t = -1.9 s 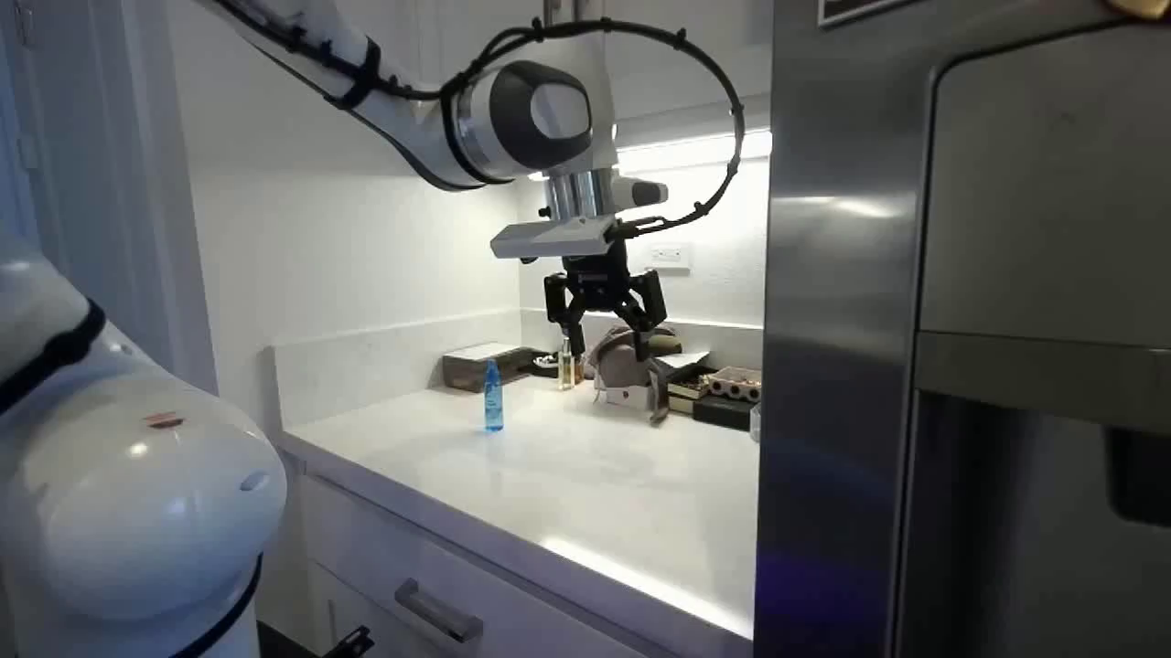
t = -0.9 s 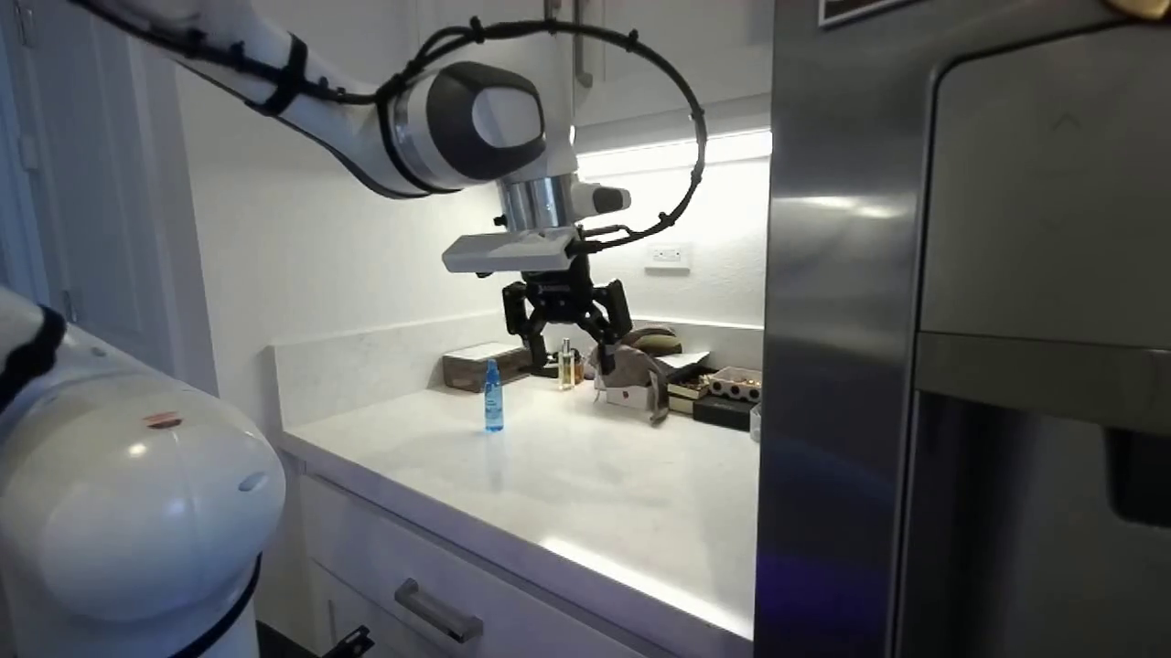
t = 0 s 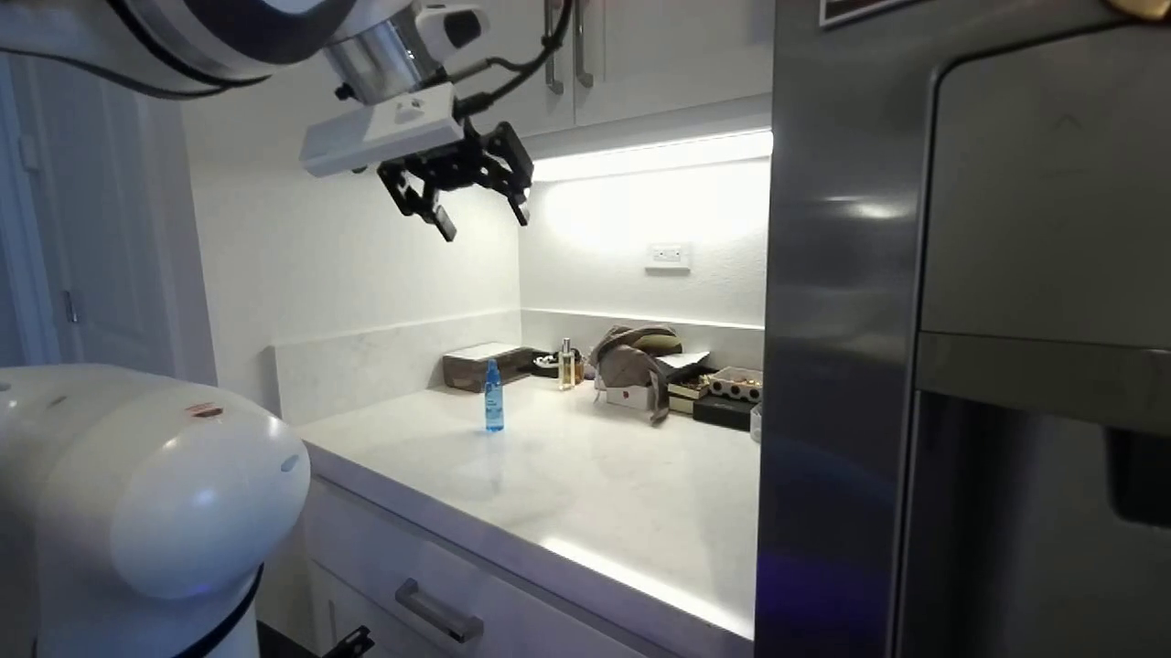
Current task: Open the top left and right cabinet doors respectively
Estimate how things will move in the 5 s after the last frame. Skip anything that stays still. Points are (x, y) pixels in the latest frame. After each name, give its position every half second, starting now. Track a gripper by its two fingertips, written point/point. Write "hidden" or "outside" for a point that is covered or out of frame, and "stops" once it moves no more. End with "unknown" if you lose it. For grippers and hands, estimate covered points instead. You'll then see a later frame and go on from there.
gripper: (522, 218)/(455, 234) (417, 195)/(356, 207) (353, 204)/(306, 206) (343, 172)/(307, 168) (364, 132)/(333, 126) (379, 71)/(349, 69) (426, 29)/(397, 36) (468, 18)/(441, 33) (516, 14)/(489, 35) (551, 16)/(522, 38) (561, 18)/(533, 42)

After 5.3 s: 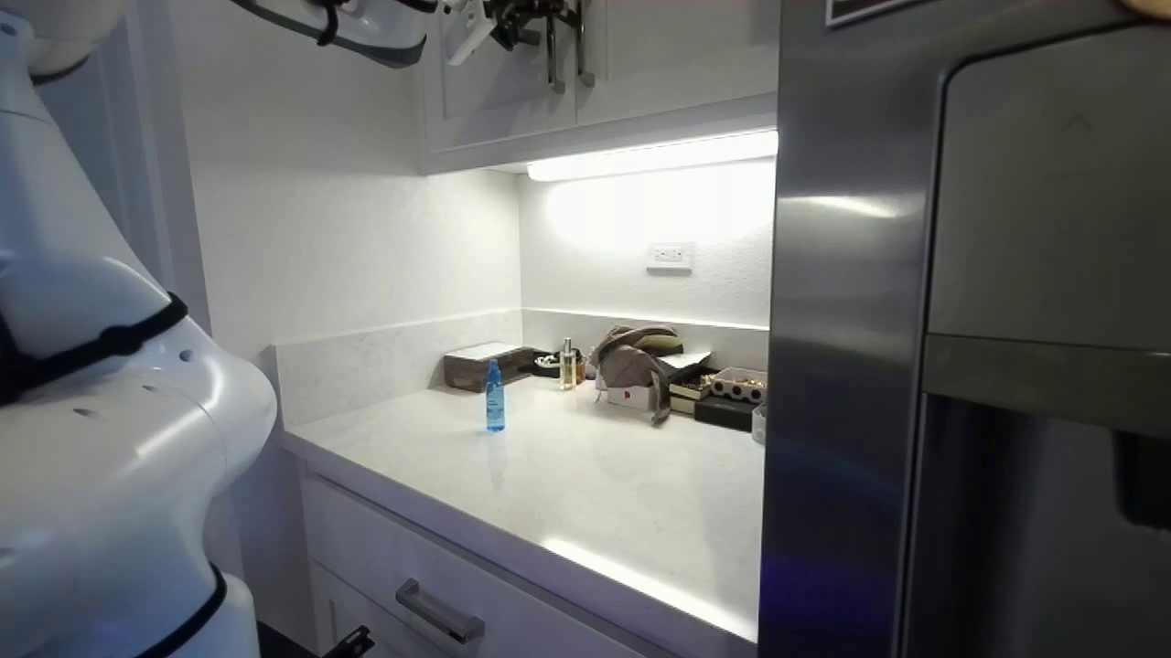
gripper: (574, 22)/(545, 46) (578, 24)/(549, 50) (570, 31)/(550, 50) (564, 38)/(549, 49) (561, 37)/(546, 49) (551, 63)/(543, 69) (544, 73)/(537, 78) (543, 56)/(517, 77) (540, 34)/(504, 61) (548, 33)/(518, 55) (545, 42)/(536, 48)

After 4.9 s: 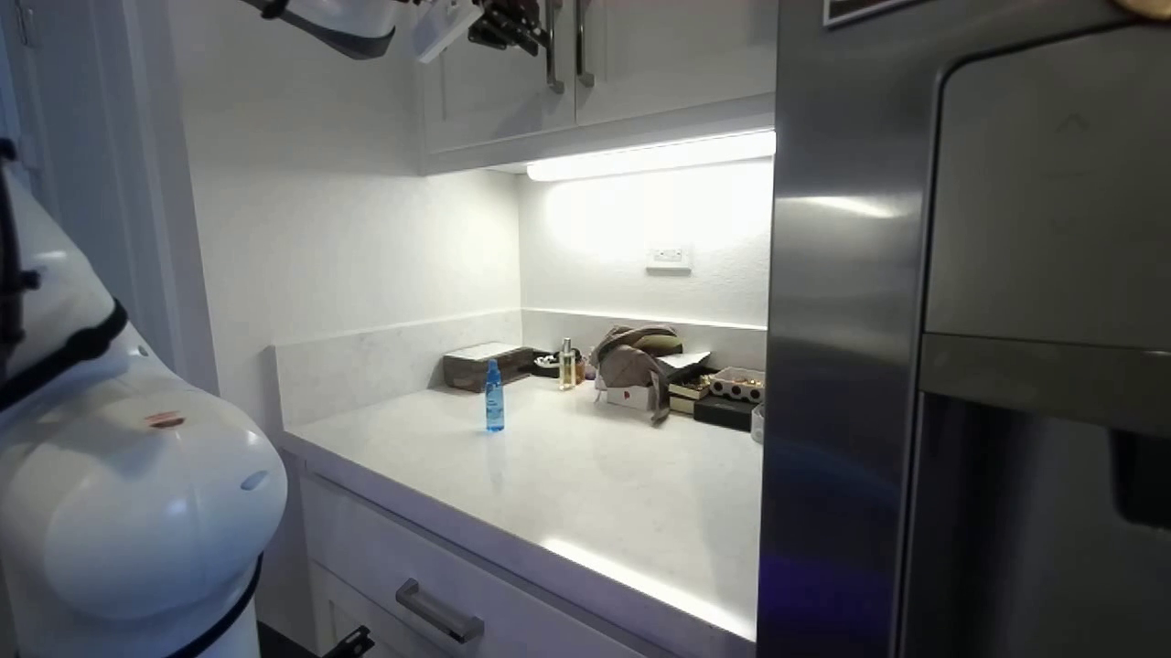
white cabinet door with metal handle: (498, 69) (498, 69) (498, 69) (498, 69) (498, 69) (498, 69) (495, 69) (491, 69) (479, 68) (466, 66) (454, 65)
gripper: (546, 41)/(534, 50) (548, 39)/(544, 42) (559, 30)/(534, 49) (559, 24)/(523, 50) (556, 37)/(539, 49) (557, 38)/(550, 43) (555, 38)/(548, 42) (538, 31)/(531, 35) (512, 22)/(504, 27) (484, 15)/(476, 20) (455, 9)/(447, 14)

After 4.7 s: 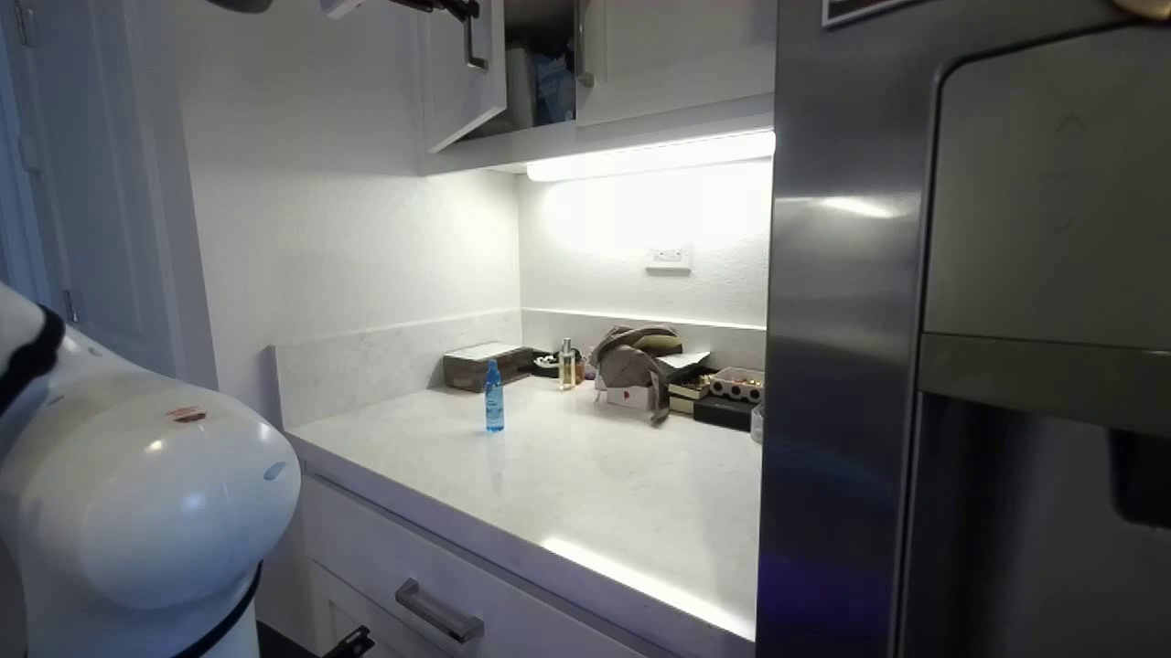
white cabinet door with metal handle: (461, 66) (450, 65) (440, 65) (430, 64) stops
gripper: (475, 12)/(467, 17) (445, 7)/(437, 12) (422, 4)/(414, 9) (418, 45)/(390, 68) (406, 103)/(361, 136) (399, 140)/(350, 171) (432, 149)/(381, 178) (465, 127)/(410, 155) (526, 133)/(467, 152) (543, 144)/(486, 159) (533, 138)/(475, 153)

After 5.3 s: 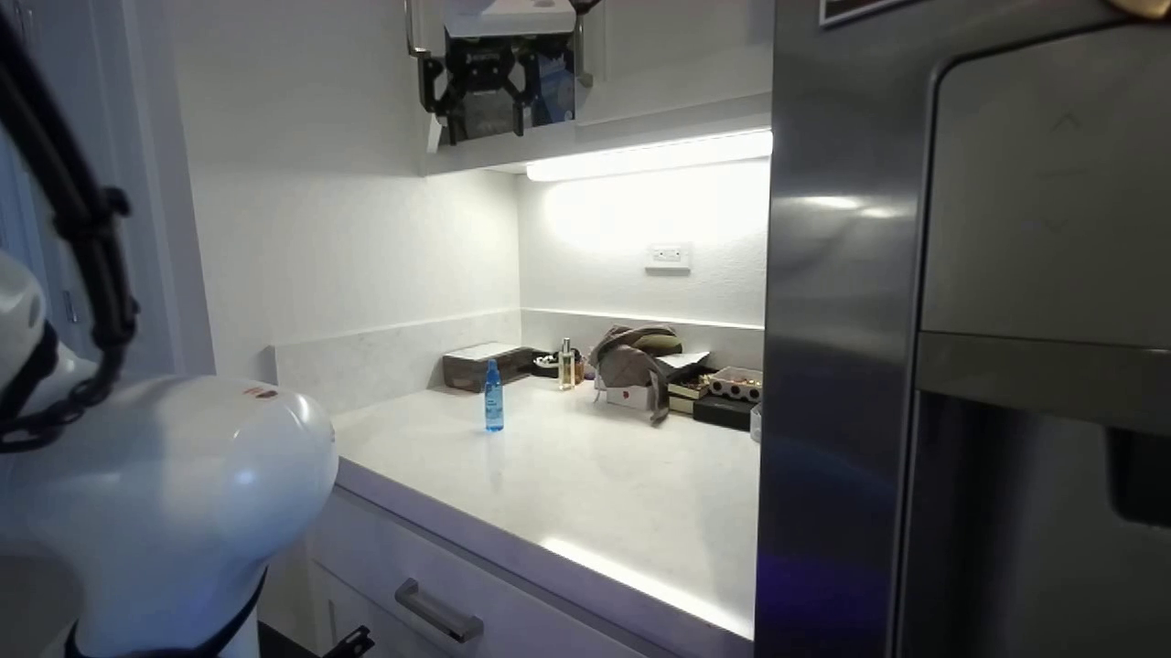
white cabinet door with metal handle: (430, 64) (430, 64) (430, 64) (433, 64) (437, 64) (442, 64) (440, 64) (437, 64) (428, 64) (404, 64) (392, 64)
gripper: (516, 134)/(456, 143) (482, 124)/(418, 122) (455, 114)/(390, 105) (452, 101)/(387, 93) (459, 101)/(394, 98) (470, 103)/(407, 105) (471, 104)/(408, 107) (474, 82)/(413, 87) (448, 72)/(403, 80) (403, 89)/(384, 94) (381, 116)/(337, 125)

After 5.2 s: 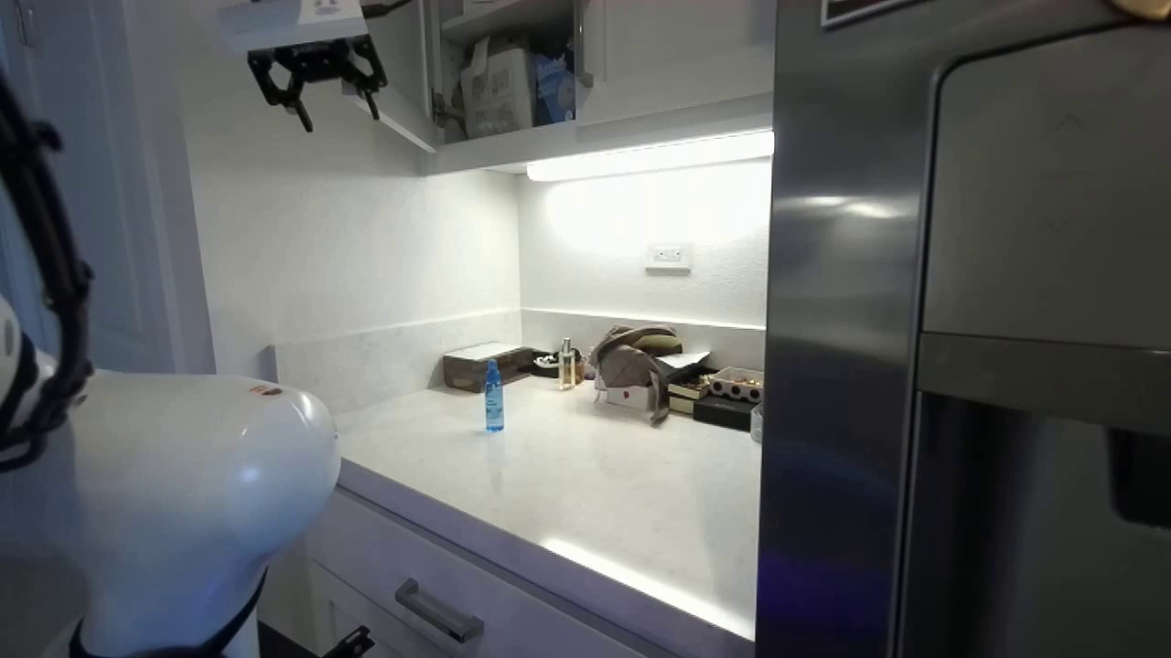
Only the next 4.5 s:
white cabinet door with metal handle: (388, 64) (368, 65) (351, 67) (338, 68) (330, 68) stops
gripper: (374, 117)/(316, 128) (343, 121)/(278, 134) (298, 145)/(234, 163) (291, 168)/(229, 191) (344, 159)/(287, 179) (383, 122)/(333, 132) (387, 119)/(339, 127) (365, 112)/(322, 107) (332, 55)/(300, 34) (361, 63)/(345, 29)

